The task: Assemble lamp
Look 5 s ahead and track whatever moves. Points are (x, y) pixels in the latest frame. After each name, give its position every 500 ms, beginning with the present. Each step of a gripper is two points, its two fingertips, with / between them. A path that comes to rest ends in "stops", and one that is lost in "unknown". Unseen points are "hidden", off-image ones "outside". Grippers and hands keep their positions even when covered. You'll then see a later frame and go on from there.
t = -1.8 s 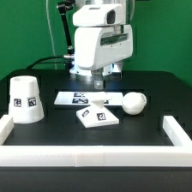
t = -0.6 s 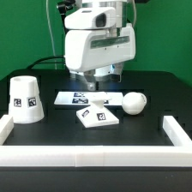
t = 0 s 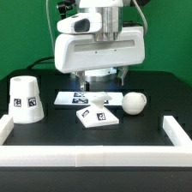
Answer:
white lamp base: (98, 111) (98, 111) (98, 111) (98, 111) (98, 111) (98, 112) (99, 113) (110, 118) (129, 125) (146, 131) (153, 135)
gripper: (88, 90)/(116, 86) (81, 92)/(108, 87) (83, 93)/(110, 89) (83, 98)/(109, 93) (82, 104)/(108, 98) (88, 102)/(108, 98) (88, 103)/(108, 99) (99, 110)/(120, 106) (121, 115)/(144, 112) (133, 120)/(157, 117) (143, 127)/(169, 124)

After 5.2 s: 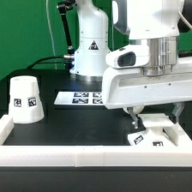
gripper: (141, 127)/(171, 123) (136, 123)/(170, 119) (124, 96)/(154, 93) (122, 95)/(151, 92) (118, 93)/(147, 94) (118, 94)/(146, 95) (115, 96)/(142, 97) (112, 96)/(139, 96) (114, 93)/(142, 93) (117, 96)/(145, 97) (119, 101)/(146, 101)

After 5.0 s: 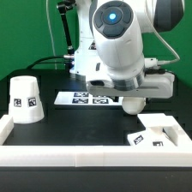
white light bulb: (134, 103) (134, 103) (134, 102) (131, 97) (128, 91) (125, 82) (119, 74) (115, 76) (117, 75) (125, 75) (137, 75)
gripper: (119, 101)/(146, 101) (121, 104)/(148, 105) (123, 105)/(145, 106) (120, 100)/(142, 99) (117, 87)/(141, 84) (108, 90)/(133, 86) (105, 79)/(132, 76) (98, 75)/(126, 73) (101, 75)/(129, 73) (111, 72)/(137, 72) (124, 71)/(151, 72)

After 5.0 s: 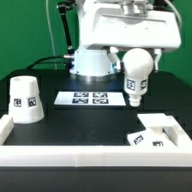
white lamp base: (154, 136) (154, 136) (154, 136) (154, 136) (154, 136) (153, 135) (152, 133) stops
white light bulb: (137, 75) (142, 76) (154, 81) (161, 82) (159, 87) (157, 91) (154, 95) stops
gripper: (124, 71)/(151, 72) (128, 71)/(154, 72) (145, 77)/(170, 77) (148, 78)/(174, 78) (146, 83)/(172, 83) (145, 88)/(170, 88) (141, 91)/(166, 91) (138, 91)/(169, 91) (139, 87)/(169, 87) (142, 86)/(171, 84) (144, 88)/(173, 82)

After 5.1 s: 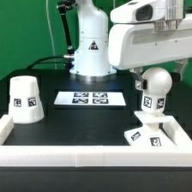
gripper: (145, 88)/(174, 82) (146, 89)/(170, 83) (145, 89)/(169, 83) (142, 87)/(172, 84) (143, 86)/(174, 86) (145, 84)/(171, 87) (148, 83)/(167, 89) (149, 83)/(171, 89) (147, 84)/(180, 87) (145, 86)/(181, 85) (144, 90)/(175, 85)

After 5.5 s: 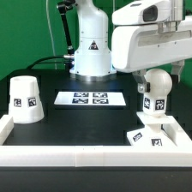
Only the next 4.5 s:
gripper: (148, 91)/(171, 84) (153, 93)/(160, 85) (158, 95)/(153, 86) (155, 94)/(154, 87) (150, 93)/(163, 88) (145, 93)/(168, 89) (141, 90)/(171, 90) (140, 89)/(170, 92) (143, 88)/(169, 92) (152, 86)/(166, 94)

